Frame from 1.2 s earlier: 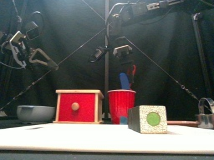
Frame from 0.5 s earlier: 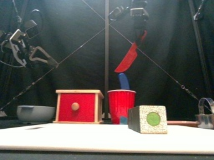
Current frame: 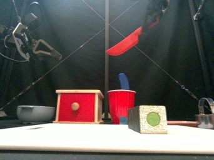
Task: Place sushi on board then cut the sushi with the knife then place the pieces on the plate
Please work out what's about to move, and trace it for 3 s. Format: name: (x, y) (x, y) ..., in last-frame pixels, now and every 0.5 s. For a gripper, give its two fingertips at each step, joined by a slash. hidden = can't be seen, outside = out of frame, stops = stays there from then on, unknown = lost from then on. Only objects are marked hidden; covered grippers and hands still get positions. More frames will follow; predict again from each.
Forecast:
red plastic knife: (130, 41) (131, 46) (132, 60) (131, 71) (131, 75) (131, 77) (131, 79)
left gripper: (62, 57)/(60, 59) (61, 48)/(59, 51) (64, 46)/(68, 57) (75, 55)/(80, 69) (95, 70)/(93, 80) (109, 75)/(99, 81) (112, 78)/(102, 82)
right gripper: (144, 33)/(141, 31) (152, 44)/(150, 42) (156, 57)/(153, 55) (157, 67)/(155, 65) (156, 71)/(154, 69) (156, 73)/(154, 70) (156, 74)/(154, 72)

